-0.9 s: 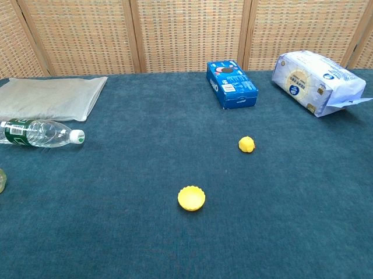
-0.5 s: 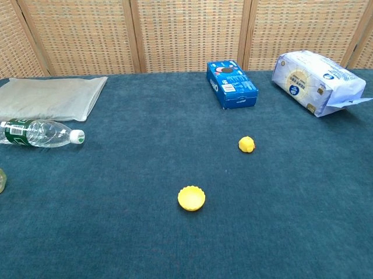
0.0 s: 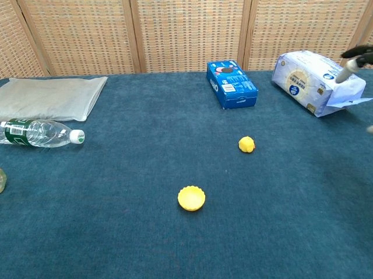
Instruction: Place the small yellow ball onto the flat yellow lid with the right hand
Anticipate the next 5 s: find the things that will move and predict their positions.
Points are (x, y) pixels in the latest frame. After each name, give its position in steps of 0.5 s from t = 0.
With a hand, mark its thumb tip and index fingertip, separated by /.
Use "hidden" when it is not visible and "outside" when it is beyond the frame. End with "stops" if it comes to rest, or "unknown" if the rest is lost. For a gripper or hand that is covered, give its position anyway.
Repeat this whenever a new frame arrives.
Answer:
small yellow ball-shaped duck toy: (247, 145) (247, 145) (247, 145) (247, 145) (247, 145) (244, 141) (234, 153) (216, 169) (198, 187) (194, 194) (192, 198)
silver and black robot hand: (368, 129)/(339, 80) (286, 142)/(273, 116) (268, 146)/(260, 125) (254, 149)/(249, 134) (249, 152)/(245, 138) (247, 146)/(244, 134) (239, 160)/(231, 145) (224, 178)/(212, 160) (206, 196)/(194, 178) (202, 203)/(190, 185) (202, 205)/(189, 182)

